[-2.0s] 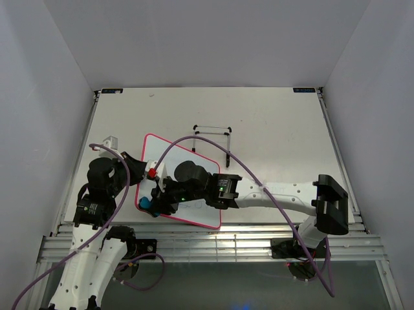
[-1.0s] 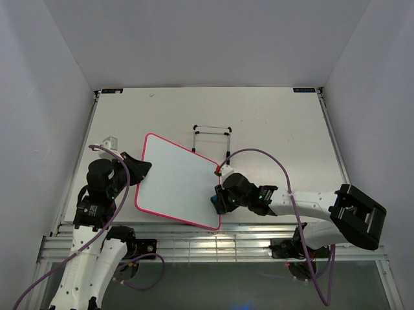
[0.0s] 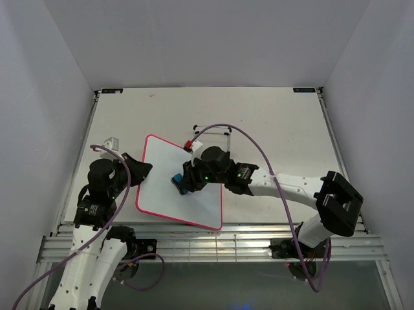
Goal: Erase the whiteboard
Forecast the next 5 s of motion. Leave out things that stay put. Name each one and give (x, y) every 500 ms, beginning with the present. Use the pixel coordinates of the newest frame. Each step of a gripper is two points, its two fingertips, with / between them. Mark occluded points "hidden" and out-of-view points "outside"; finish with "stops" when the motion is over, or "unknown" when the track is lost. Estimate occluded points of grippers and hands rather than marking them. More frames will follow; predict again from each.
red-framed whiteboard: (181, 183) (181, 183) (179, 182) (180, 180) (182, 182) (183, 185) (184, 186) (183, 188) (182, 189) (183, 183) (194, 173)
blue eraser: (180, 183) (206, 185) (164, 177) (177, 175) (223, 178) (256, 178) (267, 178) stops
robot's left gripper: (149, 165)/(151, 165) (149, 165)/(151, 164) (147, 164)/(149, 163) (147, 165)/(148, 164) (151, 165)/(153, 165) (152, 166)/(154, 166) (152, 167)/(154, 167) (153, 168)/(155, 167) (157, 168)/(158, 167) (161, 159)/(162, 158) (168, 144)/(169, 144)
robot's right gripper: (180, 184)/(183, 182) (212, 188)/(215, 186) (155, 177)/(158, 174) (175, 170)/(179, 167) (230, 168)/(234, 167) (265, 176)/(270, 176) (264, 178)/(273, 177) (265, 169)/(276, 169) (265, 164)/(275, 164) (261, 168)/(270, 167) (263, 165)/(272, 164)

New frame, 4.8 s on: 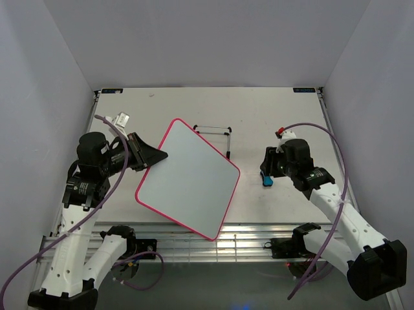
red-framed whiteboard: (190, 181) (204, 156) (218, 143) (228, 126) (231, 117) (227, 118) (225, 119) (227, 109) (223, 110) (221, 117) (220, 120)
robot's left gripper: (165, 153)/(167, 153) (174, 132)/(175, 132) (194, 120)/(194, 119) (201, 105)/(201, 104) (206, 91)/(207, 91) (199, 93)/(200, 93) (197, 94)/(198, 94) (198, 88)/(198, 88) (193, 91)/(193, 91) (191, 95)/(192, 95) (185, 106)/(185, 105)
robot's right gripper: (261, 166)/(270, 166) (272, 157)/(283, 156) (281, 158)/(293, 157) (278, 162)/(289, 160) (276, 165)/(287, 163) (275, 166)/(286, 164) (274, 165)/(285, 163) (273, 165)/(284, 163) (273, 165)/(284, 163) (272, 166)/(282, 163) (271, 164)/(280, 161)

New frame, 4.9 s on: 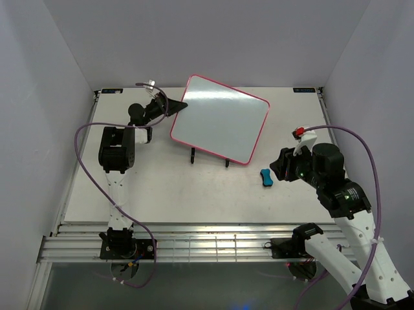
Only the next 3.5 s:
robot's left gripper: (186, 104)/(186, 103) (182, 114)/(182, 114) (179, 119)/(179, 119) (171, 123)/(175, 126) (137, 101)/(149, 99) (108, 124)/(131, 119) (95, 153)/(121, 148) (96, 157)/(121, 151)
robot's right gripper: (271, 164)/(280, 161) (269, 162)/(279, 159) (269, 161)/(278, 157) (269, 160)/(281, 155) (265, 158)/(285, 152) (286, 149)/(311, 147) (300, 157)/(327, 157) (299, 159)/(325, 159)

